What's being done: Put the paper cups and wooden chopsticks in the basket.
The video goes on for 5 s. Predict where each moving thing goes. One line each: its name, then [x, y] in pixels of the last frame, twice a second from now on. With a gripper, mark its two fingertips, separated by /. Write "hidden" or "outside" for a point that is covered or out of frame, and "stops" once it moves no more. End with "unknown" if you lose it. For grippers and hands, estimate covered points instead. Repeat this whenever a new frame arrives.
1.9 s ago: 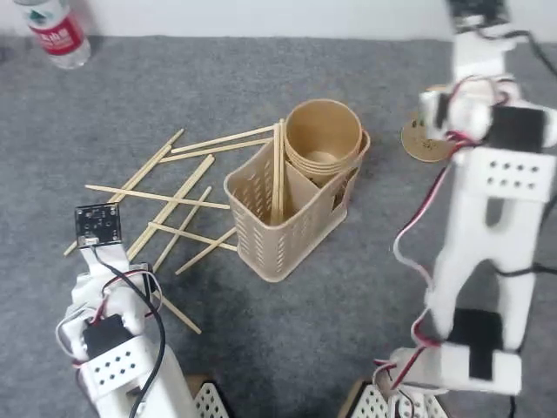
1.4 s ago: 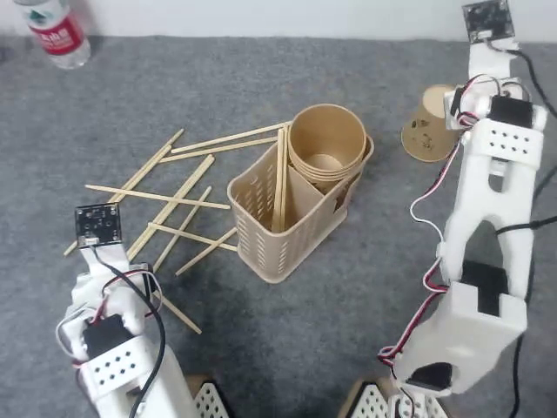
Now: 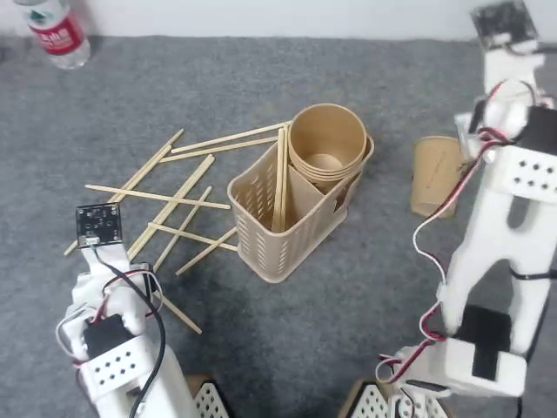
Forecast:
brown paper cup: [436, 176] [436, 176] [437, 182] [441, 199] [458, 233] [470, 274] hidden hidden hidden [470, 235] [459, 148]
right gripper: [474, 131]/[500, 133] [451, 126]/[477, 125] [439, 147]/[462, 143] [444, 166]/[465, 162] [472, 196]/[490, 190] [487, 253]/[503, 244] [466, 281]/[482, 272] [448, 292]/[463, 286] [448, 282]/[459, 277] [445, 243]/[454, 238] [438, 170]/[448, 164]

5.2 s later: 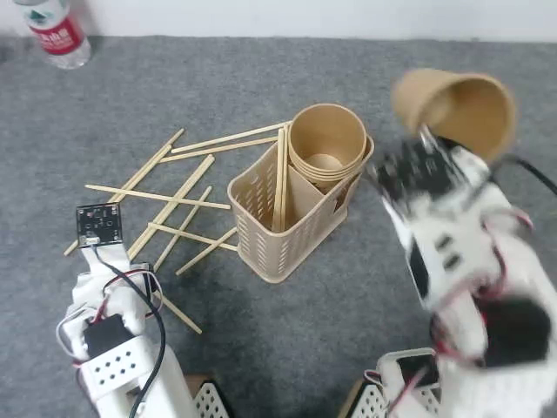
brown paper cup: [454, 113] [383, 86] [337, 99] [340, 116] [343, 139] [338, 141] [334, 145] [353, 148] [439, 142] [444, 137] [438, 120]
beige plastic basket: [298, 205] [298, 205] [298, 202] [301, 206] [304, 210] [303, 209] [302, 209] [319, 205] [393, 174] [398, 171] [396, 165]
stack of paper cups: [326, 148] [326, 148] [325, 145] [330, 150] [335, 157] [334, 156] [332, 156] [351, 158] [435, 150] [441, 146] [436, 132]
pair of wooden chopsticks: [280, 189] [280, 189] [280, 184] [284, 189] [287, 196] [287, 195] [286, 195] [303, 193] [376, 165] [381, 159] [378, 145]
right gripper: [435, 141]/[446, 135] [361, 106]/[370, 99] [317, 113]/[326, 105] [320, 123]/[334, 113] [327, 136]/[347, 123] [335, 133]/[355, 123] [341, 137]/[360, 128] [362, 160]/[378, 154] [456, 157]/[470, 154] [463, 147]/[478, 145] [460, 127]/[483, 123]

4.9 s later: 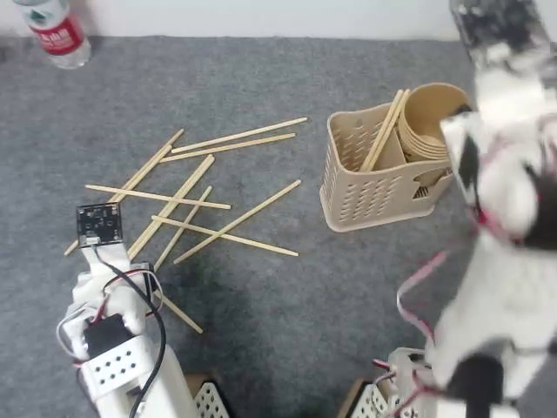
wooden chopstick: [238, 221] [238, 221] [238, 221] [238, 221] [237, 221] [240, 214] [258, 183] [311, 98] [370, 86] [395, 106] [375, 135]
left gripper: [122, 268]/[135, 266] [131, 228]/[159, 228] [187, 213]/[213, 239] [205, 218]/[212, 250] [205, 221]/[209, 242] [210, 216]/[212, 227] [222, 186]/[224, 195] [269, 113]/[275, 122] [360, 93]/[371, 98] [379, 124]/[393, 130] [325, 120]/[348, 130]
right gripper: [461, 109]/[484, 105] [457, 198]/[479, 196] [472, 244]/[487, 248] [450, 254]/[465, 258] [444, 253]/[459, 255] [444, 253]/[458, 255] [443, 252]/[458, 255] [443, 252]/[458, 254] [443, 251]/[458, 254] stops

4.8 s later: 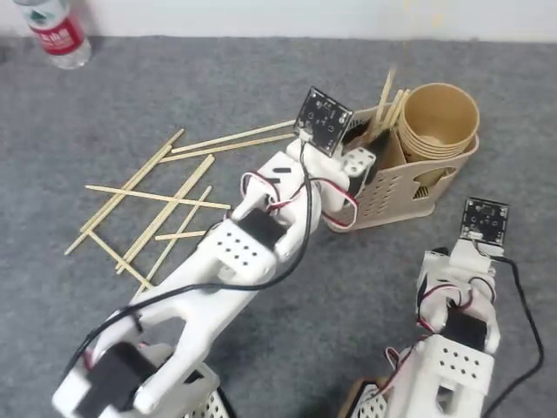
wooden chopstick: [374, 131] [375, 141] stops
wooden chopstick: [227, 148] [227, 148] [227, 148] [227, 148] [227, 147] [227, 146] [229, 148] [236, 159] [247, 175] [252, 181] [252, 181]
wooden chopstick: [239, 136] [239, 136] [239, 136] [239, 136] [239, 136] [239, 136] [239, 141] [240, 153] [241, 158] stops
wooden chopstick: [158, 197] [158, 197] [158, 197] [158, 197] [158, 197] [158, 197] [158, 197] [160, 200] [159, 215] [158, 223] [158, 224]
left gripper: [366, 123]/[388, 132] [265, 116]/[288, 127] [211, 130]/[228, 149] [210, 132]/[223, 154] [211, 132]/[223, 153] [210, 133]/[221, 152] [210, 139]/[218, 154] [212, 154]/[216, 165] [217, 140]/[223, 155] [225, 141]/[232, 158] [233, 163]/[239, 182]

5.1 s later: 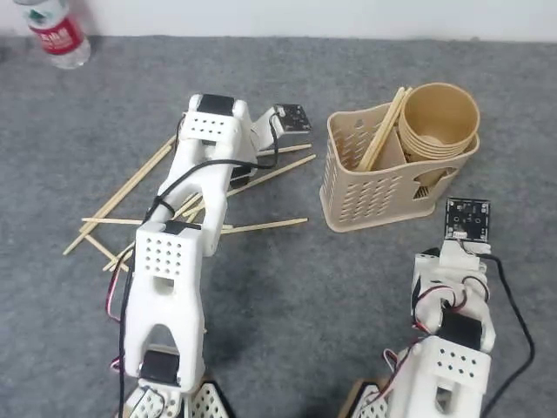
wooden chopstick: [252, 181] [252, 181] [252, 182] [254, 142] [256, 22] [319, 61] [381, 100] [372, 141] stops
left gripper: [235, 167]/[240, 186] [238, 172]/[244, 191] [242, 179]/[245, 190] [237, 143]/[240, 152] [251, 10]/[265, 12] [312, 57]/[327, 61] [372, 104]/[388, 110] [309, 109]/[329, 112] [197, 140]/[214, 159] [217, 145]/[228, 166] [226, 149]/[234, 169]

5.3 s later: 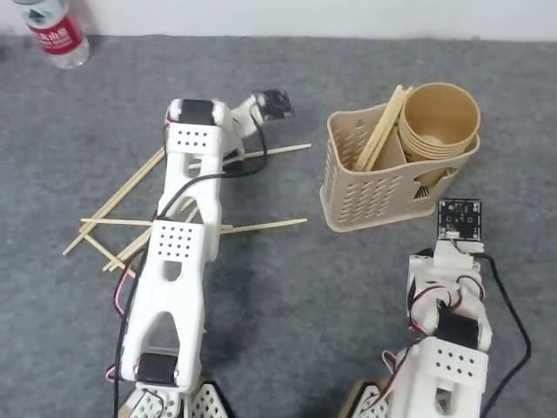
wooden chopstick: [241, 158] [241, 162] [240, 92] [301, 58] [404, 78] [416, 70] [370, 105] [285, 158] stops
left gripper: [228, 152]/[234, 171] [231, 158]/[234, 168] [226, 97]/[232, 105] [288, 65]/[297, 71] [396, 79]/[407, 84] [406, 78]/[417, 84] [358, 75]/[373, 81] [274, 54]/[297, 61] [239, 93]/[263, 101] [205, 132]/[229, 142] [177, 163]/[202, 174]

